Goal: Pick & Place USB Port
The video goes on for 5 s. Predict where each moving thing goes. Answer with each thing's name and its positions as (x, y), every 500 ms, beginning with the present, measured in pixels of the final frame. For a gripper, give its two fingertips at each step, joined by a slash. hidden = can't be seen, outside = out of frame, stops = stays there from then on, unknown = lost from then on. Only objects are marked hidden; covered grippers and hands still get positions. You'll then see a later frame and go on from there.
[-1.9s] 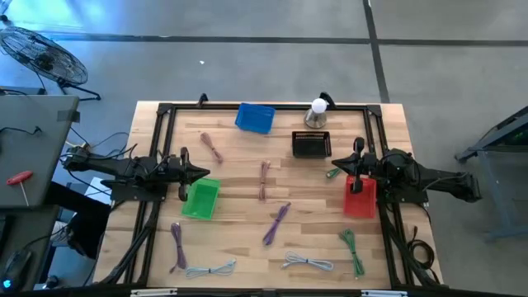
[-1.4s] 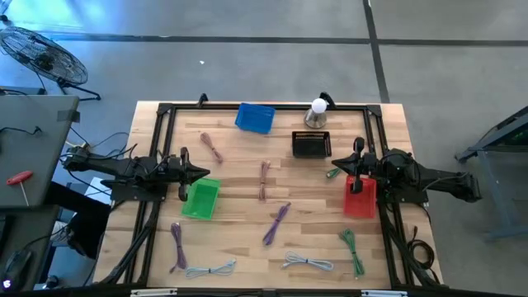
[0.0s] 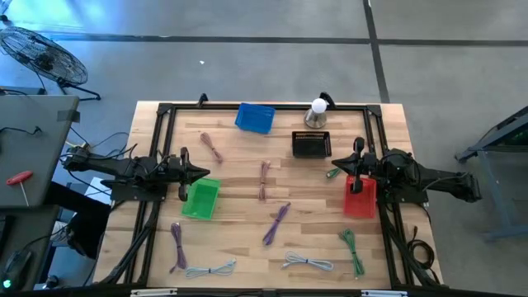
robot's left gripper: (210, 172)/(210, 172) (210, 172)/(210, 172) (210, 172)/(210, 172) (210, 171)/(210, 171) (208, 164)/(208, 169) (207, 159)/(207, 168) (208, 165)/(208, 174) stops
robot's right gripper: (331, 162)/(331, 162) (331, 162)/(331, 162) (332, 161)/(332, 161) (331, 159)/(331, 159) (334, 159)/(334, 154) (327, 161)/(326, 151) (302, 176)/(299, 166) (290, 194)/(285, 185) (284, 209)/(277, 202) (285, 213)/(279, 207) (284, 219)/(279, 213)

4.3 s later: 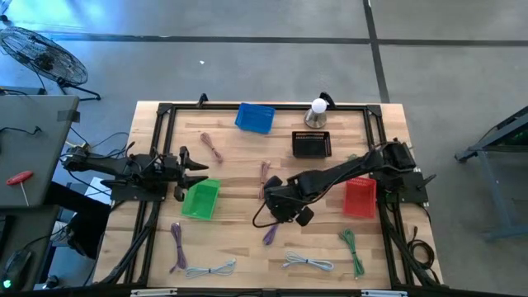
purple coiled USB cable: (276, 224) (276, 224) (276, 223) (275, 222) (274, 221) (269, 214) (271, 188) (294, 142) (306, 135) (309, 141) (311, 143)
robot's right gripper: (284, 210)/(277, 204) (286, 217)/(280, 211) (282, 217)/(277, 212) (283, 220)/(277, 215) (282, 219)/(279, 216) (279, 210)/(279, 210) (276, 181)/(276, 181) (306, 131)/(306, 130) (314, 141)/(314, 140) (314, 146)/(314, 145) (317, 147)/(317, 147)

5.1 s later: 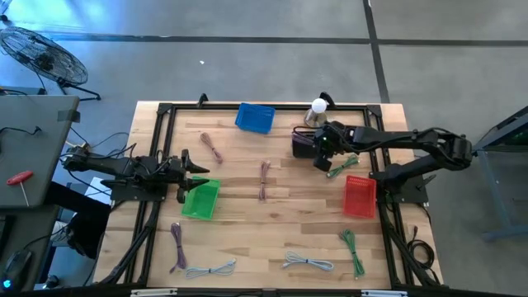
green coiled USB cable: (342, 167) (342, 167) hidden hidden hidden hidden hidden (345, 172) (321, 182) (292, 195) (270, 206)
robot's left gripper: (209, 172)/(209, 180) (209, 172)/(209, 180) (209, 172)/(209, 181) (209, 169)/(209, 178) (209, 167)/(209, 176) (209, 166)/(209, 175) (209, 166)/(209, 175) (209, 166)/(209, 175) (209, 166)/(209, 175) (206, 177)/(203, 187) (219, 185)/(216, 195)
robot's right gripper: (318, 148)/(318, 147) (315, 151)/(317, 148) (317, 156)/(319, 148) (327, 171)/(326, 163) (335, 180)/(334, 171) (334, 181)/(333, 173) (332, 175)/(332, 172) (331, 175)/(331, 175) (317, 181)/(317, 181) (281, 197)/(281, 197) (270, 207)/(270, 207)

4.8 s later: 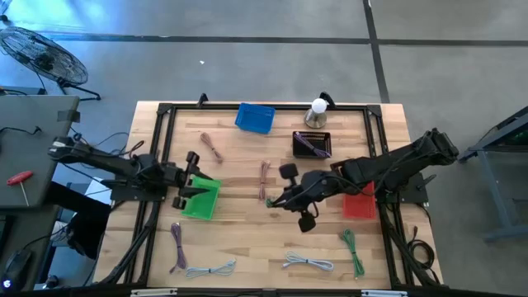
green coiled USB cable: (274, 203) (263, 211) (260, 215) (258, 213) (256, 210) (255, 207) (244, 203) (225, 197) (206, 191) (198, 190) (198, 192)
robot's left gripper: (213, 181)/(211, 191) (237, 193)/(233, 204) (255, 208)/(250, 218) (257, 208)/(251, 218) (257, 207)/(252, 216) (256, 210)/(255, 211) (257, 206)/(257, 206) (242, 185)/(242, 186) (213, 189)/(213, 190) (198, 191)/(198, 191) (200, 191)/(200, 191)
robot's right gripper: (272, 206)/(272, 206) (263, 213)/(263, 213) (259, 219)/(259, 219) (258, 215)/(258, 215) (256, 209)/(256, 209) (256, 209)/(256, 209) (263, 205)/(261, 198) (295, 200)/(296, 190) (303, 196)/(305, 187) stops

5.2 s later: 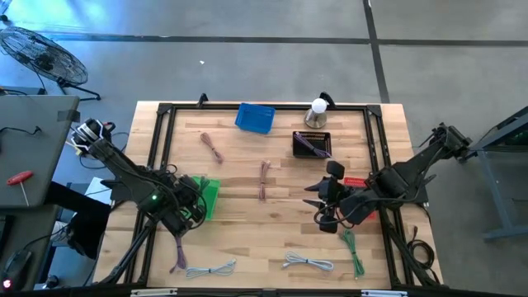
robot's left gripper: (201, 193)/(201, 193) (199, 194)/(200, 194) (199, 195)/(200, 197) (202, 193)/(203, 195) (212, 187)/(213, 189) (213, 188)/(213, 191) (213, 189)/(214, 195) (213, 185)/(214, 200) (209, 169)/(211, 183) (199, 152)/(195, 165) (205, 138)/(202, 151)

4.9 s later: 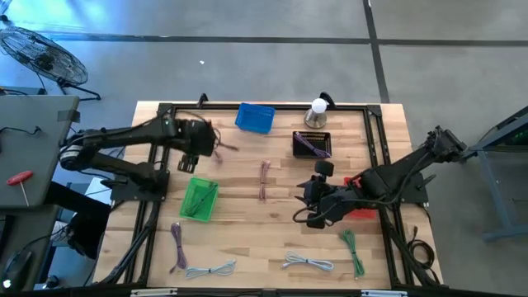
pink coiled USB cable: (211, 148) (211, 148) (211, 148) (211, 148) (212, 148) (213, 147) (217, 149) (235, 158) (242, 169) (248, 180) (248, 181)
robot's left gripper: (202, 142)/(199, 155) (211, 134)/(208, 147) (212, 143)/(208, 154) (214, 144)/(210, 154) (213, 144)/(210, 154) (212, 149)/(212, 150) (219, 150)/(218, 151) (239, 160)/(238, 161) (250, 179)/(248, 180) (250, 183)/(249, 183) (251, 184)/(249, 185)
robot's right gripper: (295, 196)/(297, 187) (294, 193)/(296, 184) (295, 194)/(296, 185) (295, 195)/(296, 186) (295, 196)/(296, 187) (295, 196)/(296, 187) (295, 196)/(296, 187) (287, 194)/(288, 185) (265, 193)/(267, 183) (256, 188)/(257, 179) (250, 184)/(251, 175)

